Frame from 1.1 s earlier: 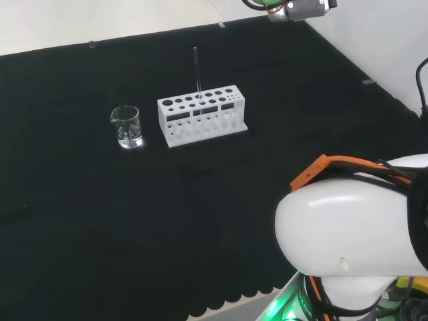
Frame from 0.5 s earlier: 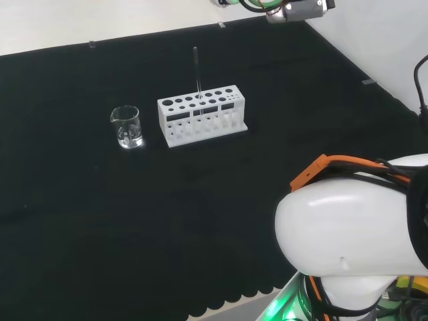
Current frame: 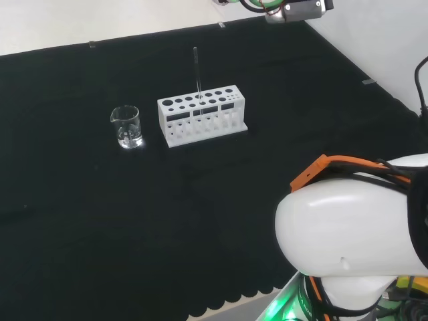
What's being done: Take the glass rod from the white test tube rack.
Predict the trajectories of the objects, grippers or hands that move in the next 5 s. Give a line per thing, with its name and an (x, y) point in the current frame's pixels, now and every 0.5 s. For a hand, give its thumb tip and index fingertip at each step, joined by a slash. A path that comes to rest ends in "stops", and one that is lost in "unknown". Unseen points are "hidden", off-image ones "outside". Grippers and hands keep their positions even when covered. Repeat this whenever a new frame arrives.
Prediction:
robot hand: (268, 19)/(218, 1) outside outside (238, 5)/(197, 1) (229, 15)/(189, 8) (225, 25)/(190, 17) (222, 46)/(185, 40) (219, 58)/(185, 53) (219, 60)/(189, 58) (220, 62)/(195, 62) (219, 63)/(197, 62)

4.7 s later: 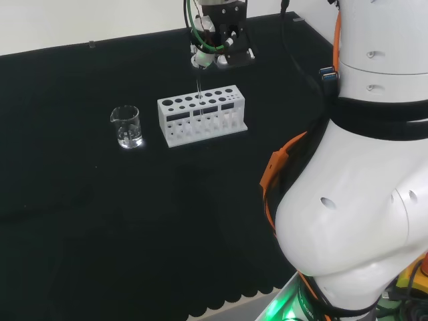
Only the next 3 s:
clear glass rod: (199, 85) (199, 85) (198, 85) (198, 82) (198, 69) (183, 56) (185, 52)
robot hand: (220, 62)/(197, 63) (218, 63)/(196, 62) (216, 63)/(194, 61) (214, 61)/(190, 57) (214, 52)/(193, 46) (215, 38)/(189, 28) (213, 39)/(189, 29)

